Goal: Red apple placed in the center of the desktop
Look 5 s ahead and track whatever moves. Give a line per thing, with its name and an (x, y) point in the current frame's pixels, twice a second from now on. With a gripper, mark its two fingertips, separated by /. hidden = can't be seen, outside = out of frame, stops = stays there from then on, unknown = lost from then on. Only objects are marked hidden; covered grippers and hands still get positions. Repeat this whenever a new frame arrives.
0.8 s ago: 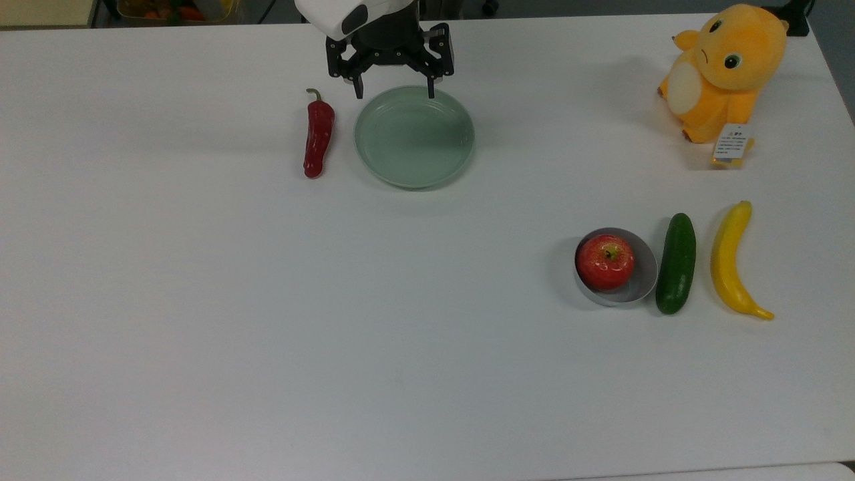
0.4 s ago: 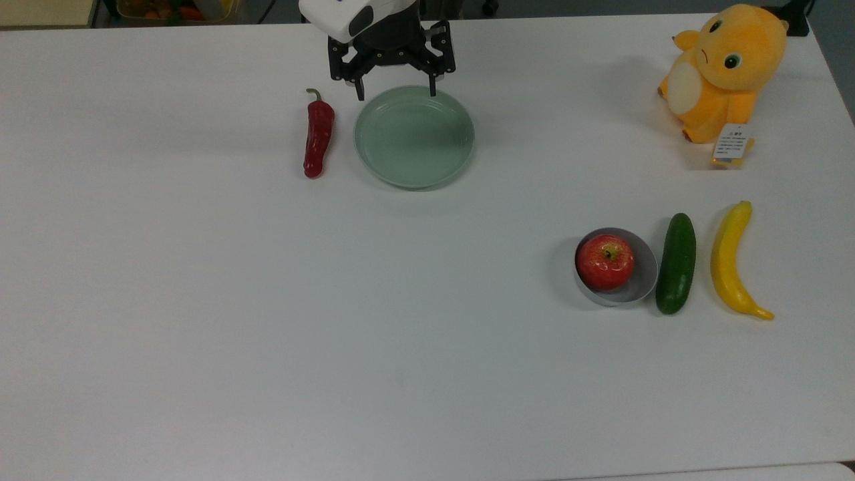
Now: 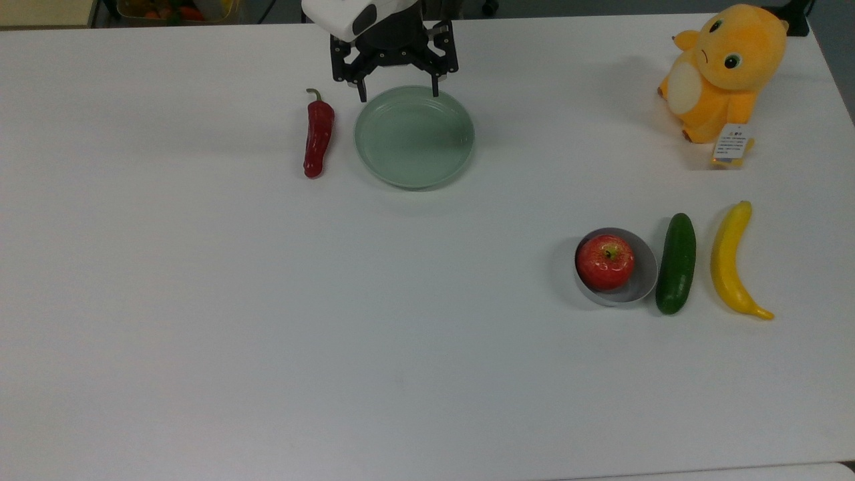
red apple: (605, 262) (605, 262) (605, 262) (605, 262) (605, 262) (606, 262) (608, 263) (612, 264) (612, 250) (555, 218) (424, 196)
gripper: (367, 99)/(433, 95) (432, 137)/(500, 125) (523, 200)/(591, 183) (573, 237)/(639, 224) (585, 260)/(647, 252) (589, 264)/(648, 255) (586, 269)/(641, 260) (594, 274)/(634, 266) (608, 266)/(654, 258) (541, 210)/(595, 208) (390, 189)/(439, 199)

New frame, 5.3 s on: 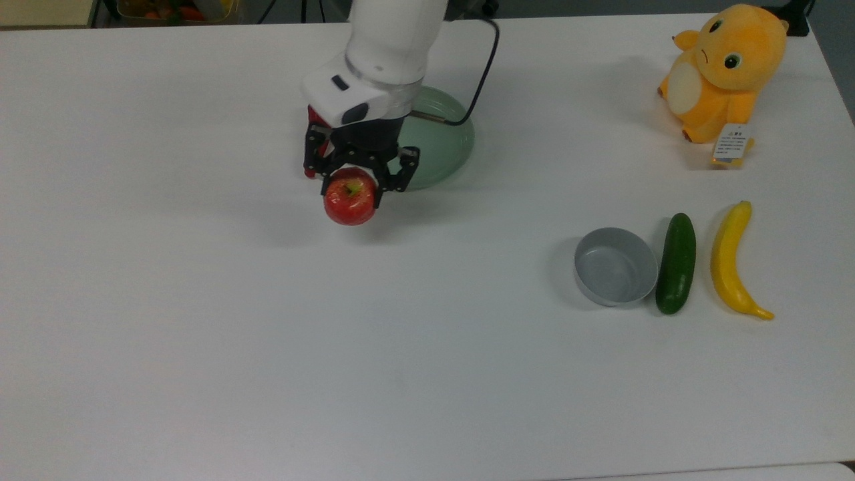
red apple: (350, 196) (344, 214) (346, 225) stops
gripper: (326, 195)/(373, 207) (319, 215)/(363, 225) (323, 225)/(367, 235) (317, 230)/(363, 240) (309, 226)/(368, 239) (293, 180)/(356, 199) (366, 60)/(435, 73) (373, 54)/(441, 61) (353, 60)/(420, 68) (344, 69)/(410, 77) (343, 77)/(411, 80)

